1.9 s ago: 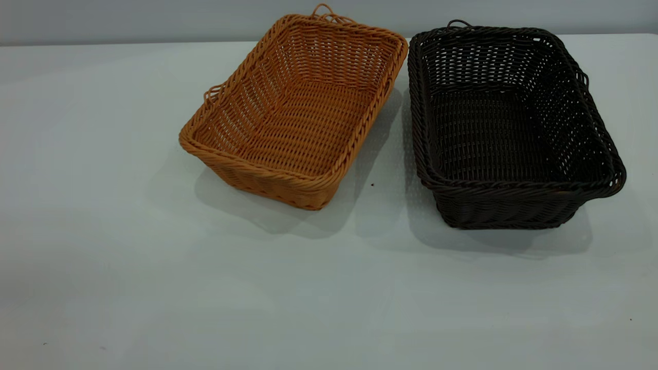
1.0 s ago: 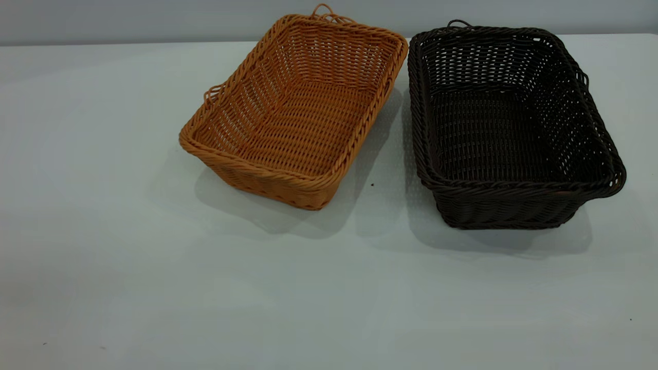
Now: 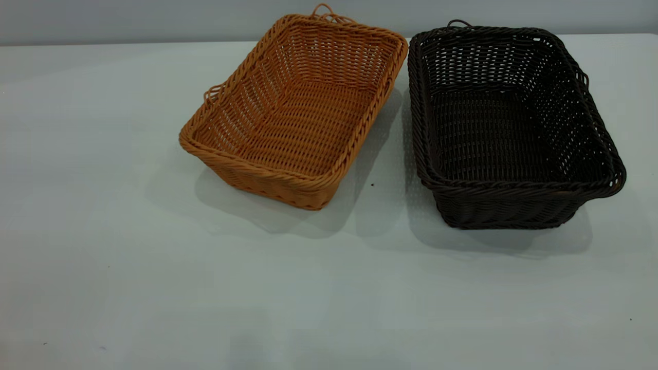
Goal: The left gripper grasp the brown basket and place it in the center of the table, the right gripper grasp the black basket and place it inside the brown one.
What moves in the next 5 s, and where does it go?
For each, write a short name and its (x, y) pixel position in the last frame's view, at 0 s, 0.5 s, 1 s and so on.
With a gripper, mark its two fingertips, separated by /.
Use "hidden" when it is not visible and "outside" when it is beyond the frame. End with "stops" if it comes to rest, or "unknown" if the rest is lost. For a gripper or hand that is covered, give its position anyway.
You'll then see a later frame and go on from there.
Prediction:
brown wicker basket: (296, 115) (296, 115) (296, 115) (296, 115) (288, 90) (286, 83) (287, 85) (297, 106) (342, 155) (361, 177) (361, 170)
black wicker basket: (512, 127) (512, 127) (512, 127) (512, 127) (513, 127) (531, 99) (554, 63) (605, 22) (632, 11) (598, 16) (493, 29)
robot's left gripper: outside outside (140, 14)/(180, 20) (219, 77)/(251, 85) (245, 72)/(250, 73) outside outside (286, 42)/(287, 46) (352, 101)/(352, 105) (376, 85)/(377, 111) outside
robot's right gripper: outside outside outside outside (532, 121)/(579, 168) (472, 174)/(503, 222) (516, 173)/(520, 180) outside outside outside (628, 49)/(632, 54)

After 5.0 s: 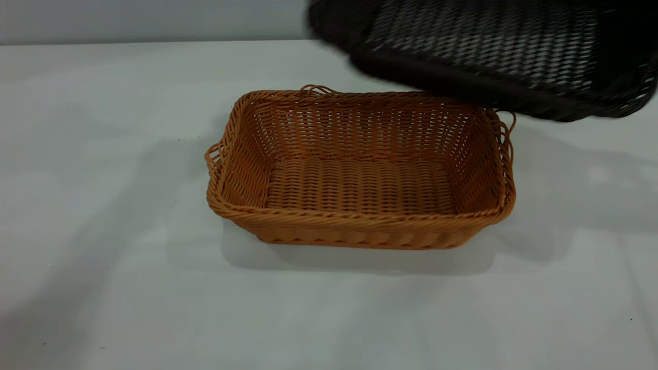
black wicker basket: (493, 29) (397, 85) (368, 130) stops
robot's right gripper: (628, 49)/(632, 54) (511, 111)/(517, 115) (499, 156)/(505, 159) (482, 118)/(516, 136) outside outside outside outside outside outside outside

